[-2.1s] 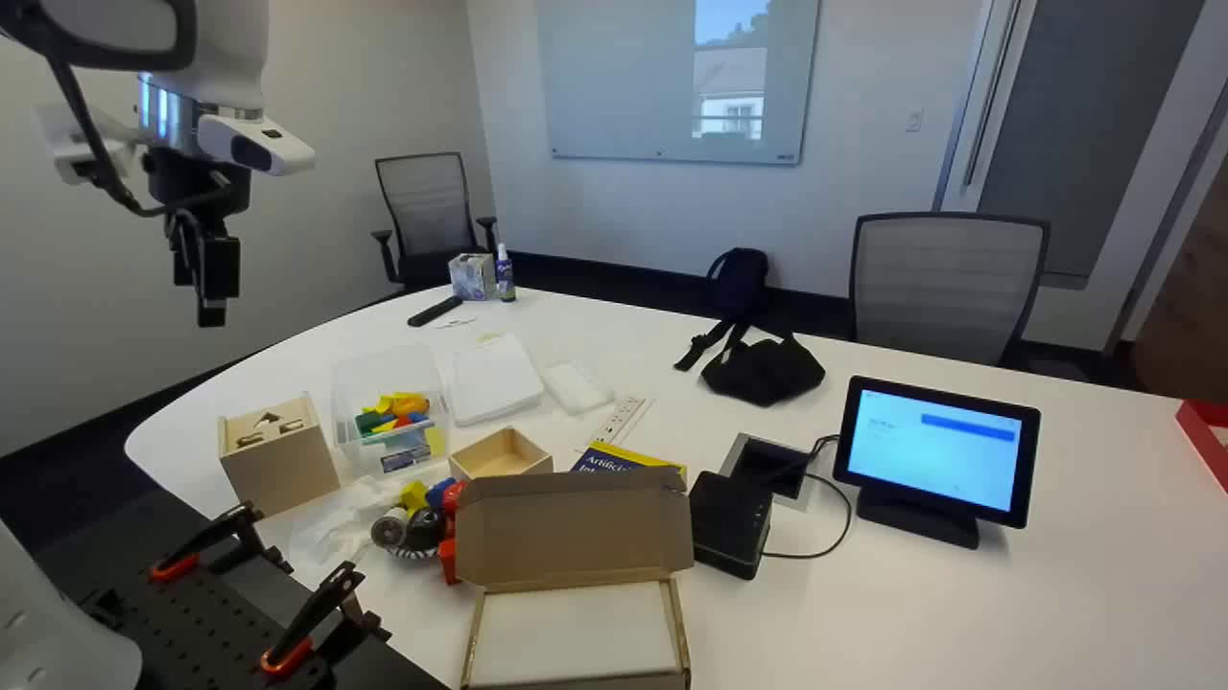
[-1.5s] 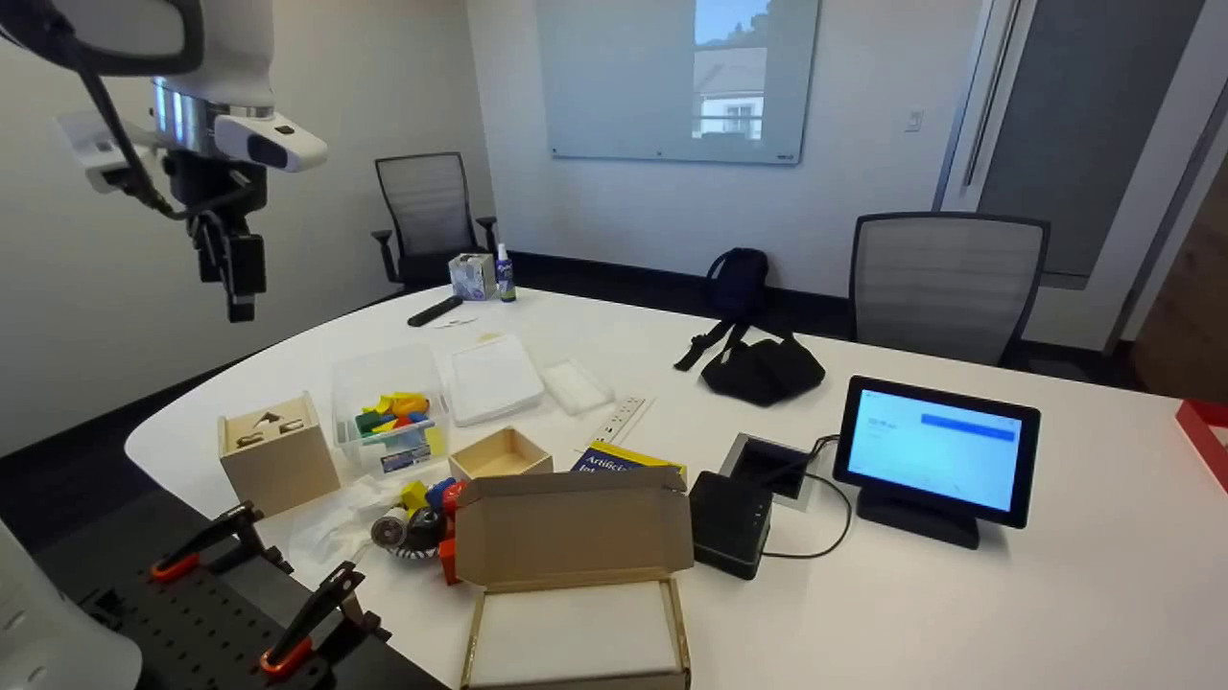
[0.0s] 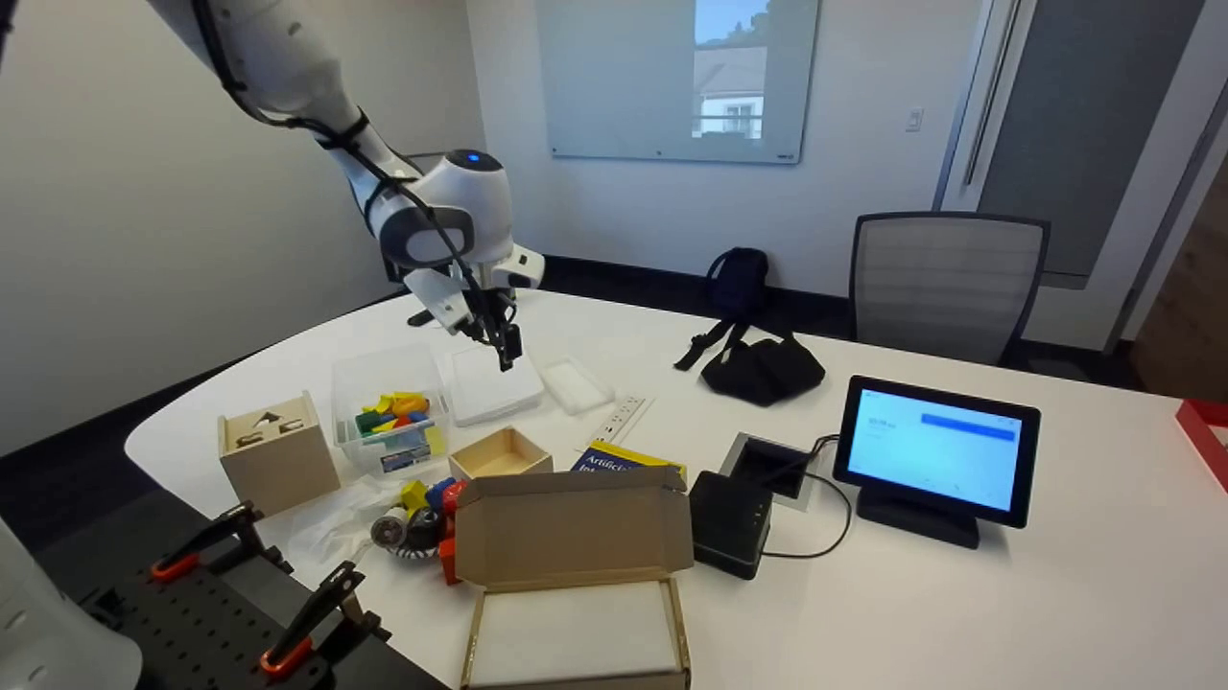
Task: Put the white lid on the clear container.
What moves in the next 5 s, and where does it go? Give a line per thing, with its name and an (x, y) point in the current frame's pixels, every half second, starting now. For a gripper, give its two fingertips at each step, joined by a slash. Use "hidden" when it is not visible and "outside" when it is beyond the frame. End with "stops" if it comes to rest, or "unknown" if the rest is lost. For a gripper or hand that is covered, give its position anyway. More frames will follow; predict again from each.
white plastic lid: (489, 378) (489, 378) (489, 378) (489, 378) (489, 371) (488, 364) (486, 352) (476, 333) hidden hidden hidden
gripper: (507, 368)/(480, 341) (534, 385)/(509, 356) (539, 404)/(514, 376) (540, 409)/(517, 381) (537, 407)/(519, 382) (536, 390)/(530, 381) (540, 356)/(539, 353) (522, 325)/(521, 323) (481, 295)/(480, 294) (430, 300)/(430, 298) (420, 322)/(419, 321)

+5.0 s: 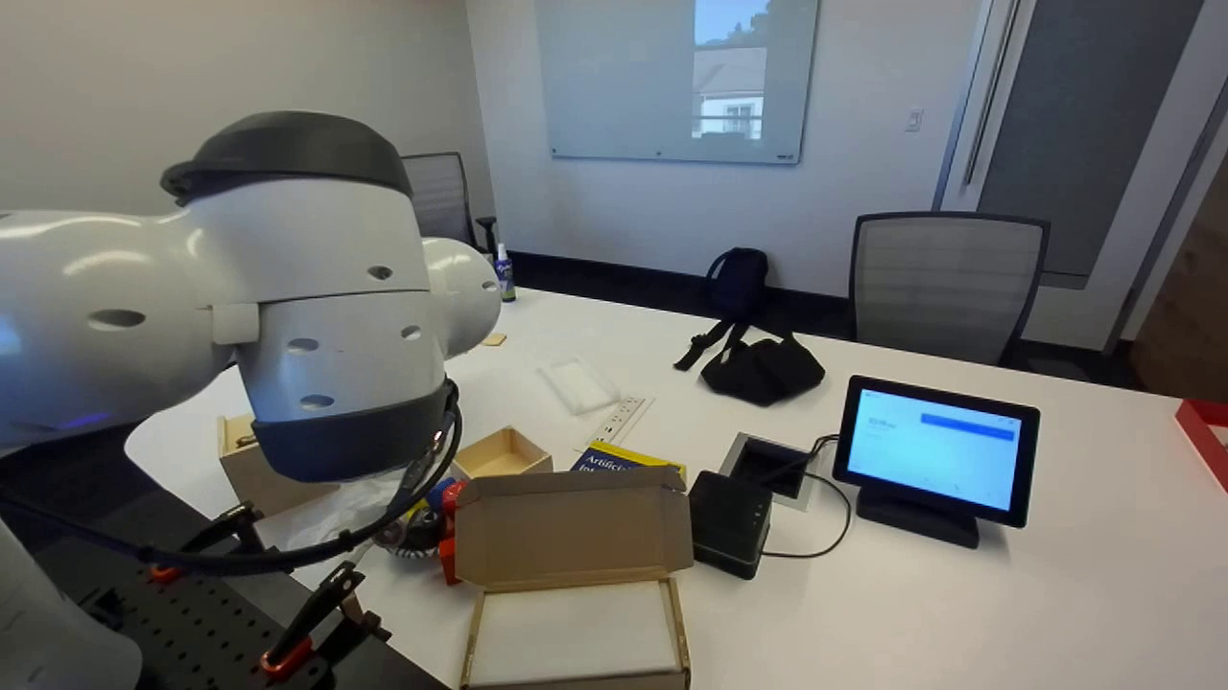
gripper: (420, 322)/(419, 321) (427, 341)/(427, 339) (395, 348)/(395, 346) (395, 359)/(394, 357) (408, 377)/(408, 376) (406, 384)/(405, 382) (410, 398)/(410, 396) (423, 417)/(422, 415) (423, 416)/(422, 415) (422, 415)/(421, 414) (428, 439)/(420, 417)

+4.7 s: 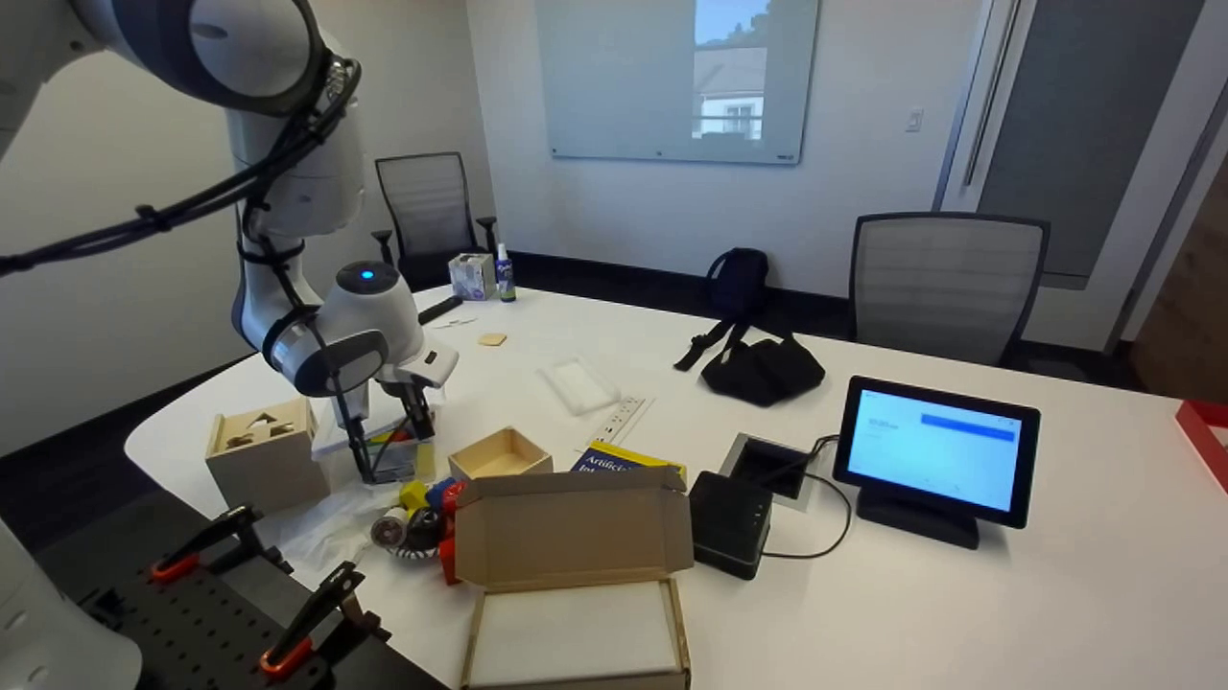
white plastic lid: (376, 395) (376, 407) (379, 404) (382, 399) (384, 397) (385, 397) (385, 397) (384, 400) (382, 407) (380, 413) (377, 421)
gripper: (423, 422)/(421, 415) (427, 446)/(417, 417) (426, 455)/(414, 417) (425, 436)/(411, 400) (417, 425)/(400, 391) (435, 384)/(411, 354) (427, 385)/(401, 356) (432, 394)/(405, 367) (426, 403)/(398, 379) (424, 418)/(395, 399) (418, 426)/(388, 409)

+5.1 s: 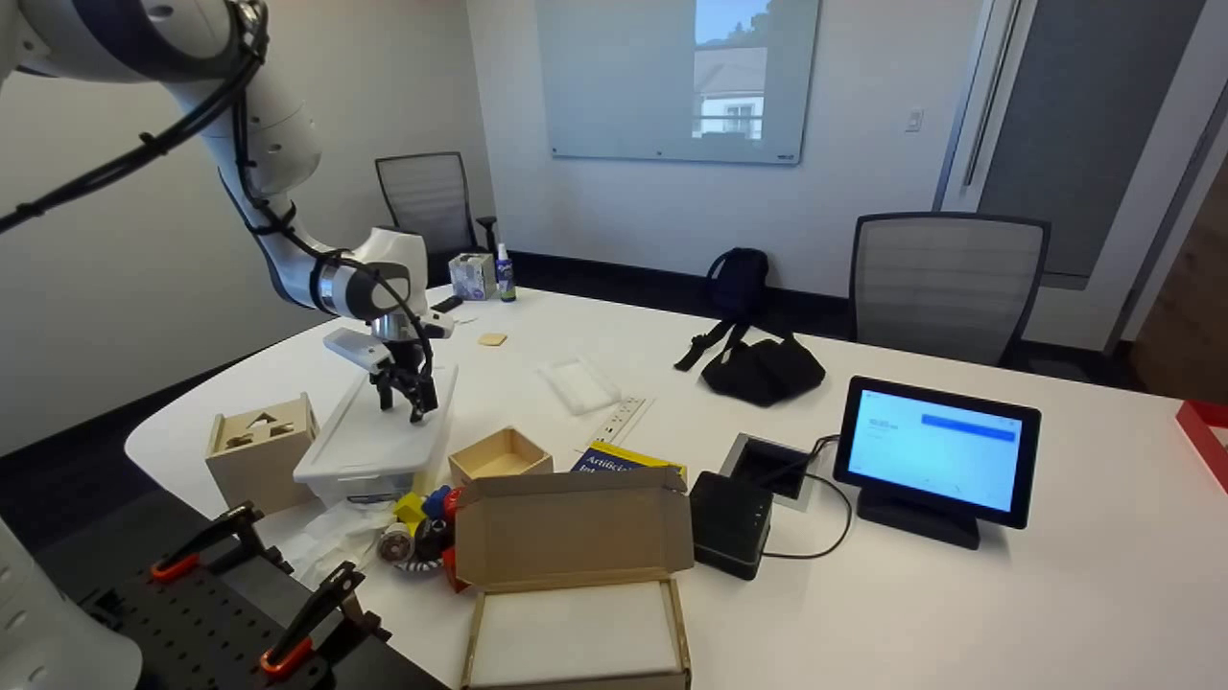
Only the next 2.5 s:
gripper: (418, 426)/(389, 409) (427, 437)/(396, 421) (432, 435)/(401, 418) (432, 435)/(402, 418) (427, 426)/(398, 406) (399, 384)/(366, 363)

